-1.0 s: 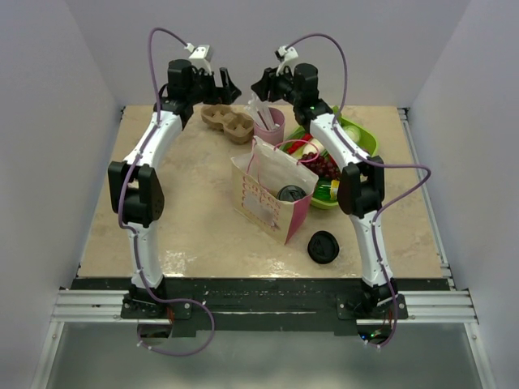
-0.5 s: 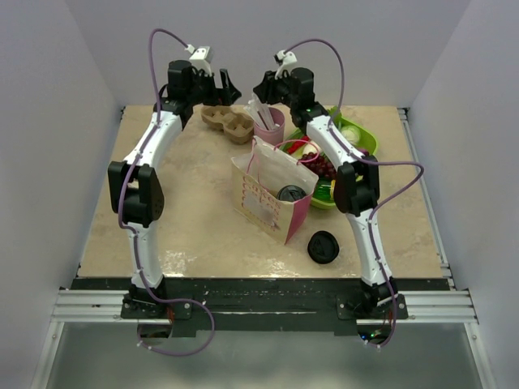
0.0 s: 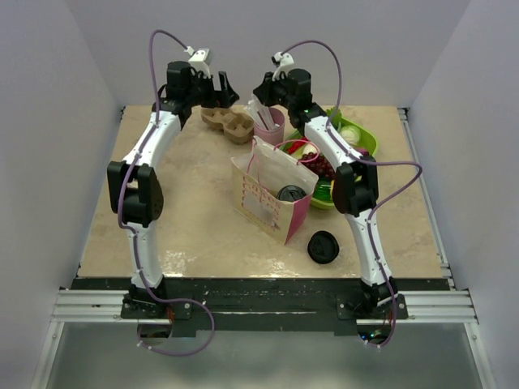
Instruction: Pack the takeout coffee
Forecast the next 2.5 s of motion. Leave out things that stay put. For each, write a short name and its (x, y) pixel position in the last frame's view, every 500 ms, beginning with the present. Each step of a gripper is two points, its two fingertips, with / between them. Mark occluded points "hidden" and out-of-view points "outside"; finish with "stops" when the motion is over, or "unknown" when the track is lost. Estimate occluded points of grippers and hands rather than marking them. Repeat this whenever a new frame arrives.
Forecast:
white paper-wrapped straw: (264, 114) (255, 108) (261, 94) (276, 86) (268, 113) (263, 136)
robot's left gripper: (217, 95)/(238, 96) (215, 94)/(236, 96) (213, 99)/(235, 101) (211, 102)/(233, 104) (209, 114)/(231, 114) (204, 118)/(227, 117)
robot's right gripper: (253, 91)/(255, 90) (255, 89)/(255, 89) (267, 44)/(267, 44) (280, 32)/(280, 32) (261, 70)/(261, 70) (247, 115)/(250, 113)

